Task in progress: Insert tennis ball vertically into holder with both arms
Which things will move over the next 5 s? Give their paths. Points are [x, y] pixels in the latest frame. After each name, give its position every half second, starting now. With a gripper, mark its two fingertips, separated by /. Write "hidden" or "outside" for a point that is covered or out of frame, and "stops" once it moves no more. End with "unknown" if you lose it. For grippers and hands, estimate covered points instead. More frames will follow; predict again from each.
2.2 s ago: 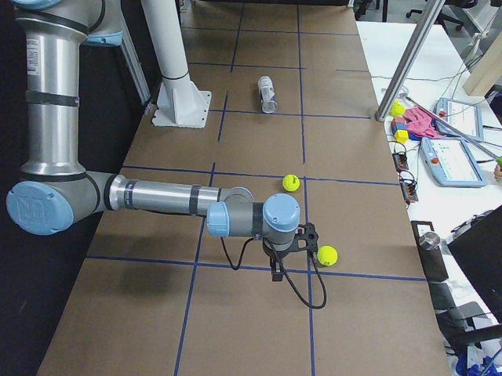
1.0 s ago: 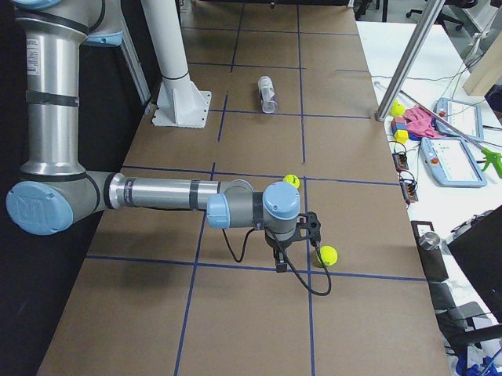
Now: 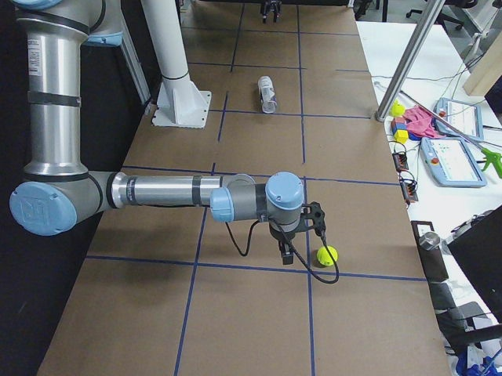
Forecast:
robot's left gripper: [272, 24]/[263, 25] [274, 40]/[262, 40] [268, 62]/[254, 63] [273, 77]/[257, 82] [286, 90]/[269, 96] [287, 95]/[270, 100] [284, 98]/[267, 102] [281, 99]/[264, 103] [276, 99]/[259, 103] stops
robot's right gripper: [281, 231]/[286, 259] [281, 230]/[286, 257] [275, 230]/[280, 257] [272, 225]/[278, 252] [267, 221]/[273, 248] stops

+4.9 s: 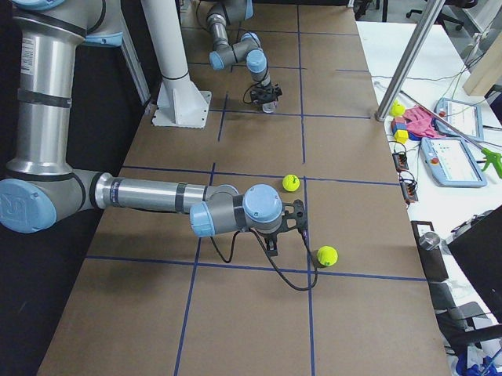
clear tennis ball can: [267, 95] [267, 95] [268, 95] [269, 93] [270, 87] [271, 82] [270, 84] [268, 86] [266, 89] [267, 91] [267, 93]
robot's left gripper: [275, 101]/[259, 105] [278, 103]/[262, 108] [278, 104]/[262, 108] [276, 104]/[264, 108] [277, 100]/[266, 104] [281, 88]/[271, 92] [285, 78]/[274, 83] [279, 74]/[268, 77] [276, 78]/[265, 81] [277, 80]/[265, 83] [278, 82]/[266, 85]
robot's right gripper: [269, 220]/[273, 247] [269, 220]/[273, 248] [268, 221]/[272, 248] [268, 221]/[272, 248] [267, 221]/[271, 248] [268, 219]/[272, 247] [274, 205]/[277, 232] [288, 165]/[288, 192] [303, 139]/[302, 163] [300, 138]/[299, 159] [297, 146]/[297, 165]

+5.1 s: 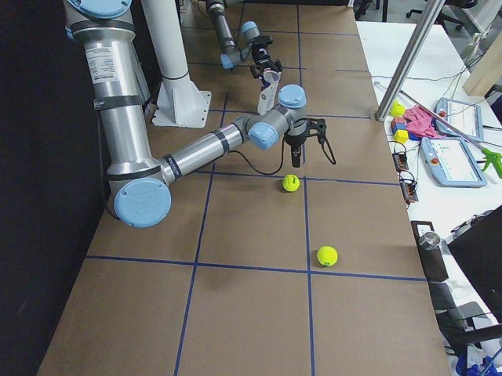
yellow tennis ball: [291, 183] [291, 183] [291, 183] [292, 171] [294, 135] [288, 104] [277, 76] [274, 67] [273, 71] [272, 76] [271, 78]
robot's right gripper: [298, 147]/[297, 167] [297, 162]/[297, 180] [291, 172]/[291, 188] [291, 177]/[291, 189] [297, 148]/[297, 160] [285, 83]/[281, 95] [275, 62]/[270, 73] [275, 64]/[270, 74] [277, 68]/[272, 78] [277, 66]/[271, 79] [290, 71]/[282, 86]

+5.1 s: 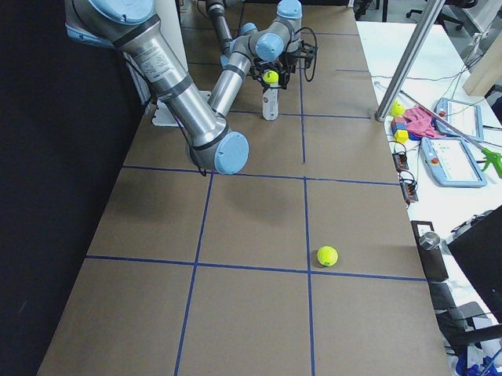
yellow tennis ball: [327, 255] [327, 255] [327, 255] [327, 255] [327, 255] [327, 255] [327, 255] [327, 255] [327, 255] [321, 210] [315, 160]
robot's right gripper: [293, 75]/[285, 90] [313, 106]/[309, 123] [319, 133]/[317, 151] [323, 174]/[325, 193] [323, 230]/[330, 252] [325, 239]/[332, 262] [323, 241]/[331, 264] [321, 240]/[329, 263] [321, 247]/[330, 268] [328, 244]/[335, 258] [329, 172]/[331, 186]

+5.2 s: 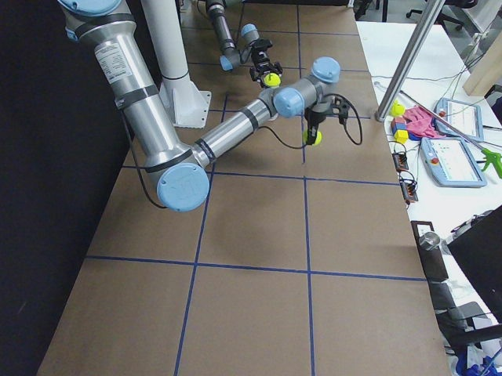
yellow tennis ball: [271, 81] [271, 92] [270, 102] [270, 113] stops
yellow tennis ball: [312, 137] [301, 116] [290, 95] [279, 74] [274, 90] [271, 103] stops
robot's left gripper: [279, 84]/[263, 88] [278, 84]/[264, 88] [278, 85]/[264, 88] [278, 85]/[264, 88] [278, 85]/[264, 88] [279, 83]/[264, 87] [288, 74]/[272, 79] [285, 66]/[269, 71] [295, 55]/[280, 61] [320, 35]/[308, 44] [326, 19]/[318, 30]
robot's right gripper: [309, 128]/[308, 141] [278, 76]/[273, 88] [277, 67]/[272, 78] [279, 69]/[275, 79] [278, 68]/[272, 81] [278, 66]/[272, 80] [292, 78]/[286, 94] [304, 106]/[301, 122] [321, 142]/[321, 160] [334, 177]/[337, 199] [328, 214]/[333, 240]

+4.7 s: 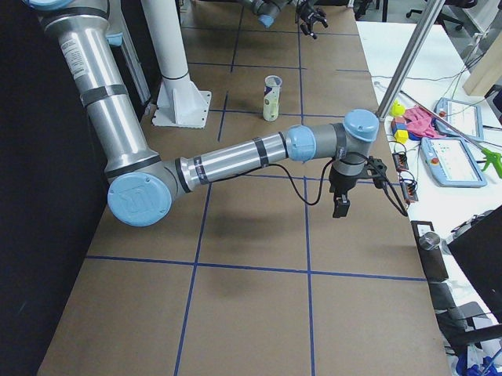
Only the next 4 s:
robot's left gripper: [325, 29]/[315, 39] [322, 14]/[316, 23] [306, 3]/[304, 10] outside/[296, 2] outside outside outside stops
robot's right gripper: [332, 195]/[336, 218] [324, 221]/[330, 248] [320, 228]/[326, 255] [311, 234]/[318, 261] [307, 237]/[315, 264] [302, 240]/[310, 266] [301, 240]/[309, 267] [299, 241]/[307, 268] [300, 237]/[308, 264]

